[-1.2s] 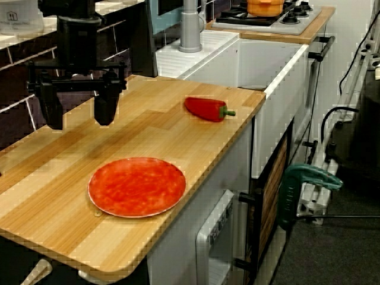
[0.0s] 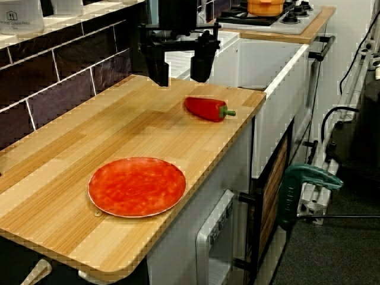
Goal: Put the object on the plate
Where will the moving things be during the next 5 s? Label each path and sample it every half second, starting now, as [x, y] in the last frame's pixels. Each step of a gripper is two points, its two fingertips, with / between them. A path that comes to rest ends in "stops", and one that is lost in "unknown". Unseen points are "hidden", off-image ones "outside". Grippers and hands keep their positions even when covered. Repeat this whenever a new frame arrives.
red toy pepper: [208, 109] [208, 109] [208, 109] [207, 110] [206, 110] [207, 110] [206, 107] [187, 112] [158, 128] [135, 143] [137, 158]
black robot gripper: [163, 85]/[199, 81] [173, 84]/[204, 79] [180, 88]/[208, 81] [184, 100]/[211, 92] [188, 112]/[214, 103] [193, 116]/[215, 108] [194, 115]/[214, 107] [173, 121]/[195, 113] [142, 138]/[168, 128] [116, 153]/[146, 141] [113, 158]/[147, 145]

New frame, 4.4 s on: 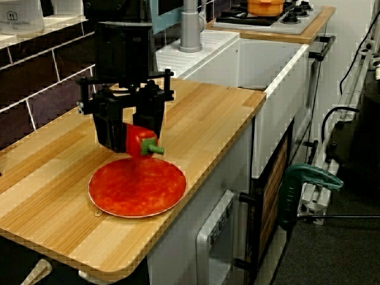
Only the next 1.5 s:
red toy pepper: [134, 140] [136, 155] [139, 169] [141, 184]
black robot gripper: [116, 151]/[145, 141] [114, 157]/[147, 144] [112, 163]/[149, 147] [109, 169]/[150, 151]

